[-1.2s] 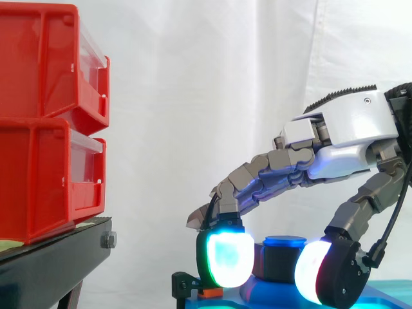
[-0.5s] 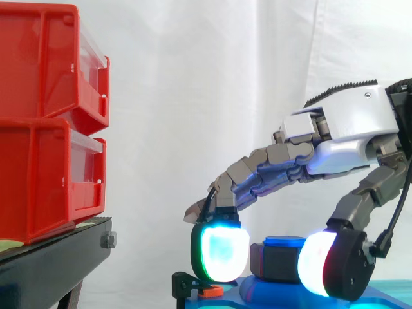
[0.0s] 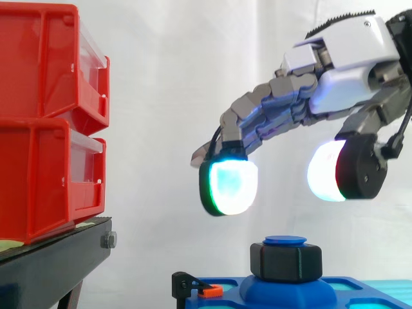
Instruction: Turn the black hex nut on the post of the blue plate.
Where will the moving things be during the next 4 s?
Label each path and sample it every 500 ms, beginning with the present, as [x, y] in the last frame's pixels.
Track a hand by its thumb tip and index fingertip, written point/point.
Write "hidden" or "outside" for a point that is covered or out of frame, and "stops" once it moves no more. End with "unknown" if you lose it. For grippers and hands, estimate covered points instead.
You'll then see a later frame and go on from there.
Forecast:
five-fingered robot hand: [323, 184]/[230, 206] [361, 74]/[267, 112] outside outside outside outside outside outside outside

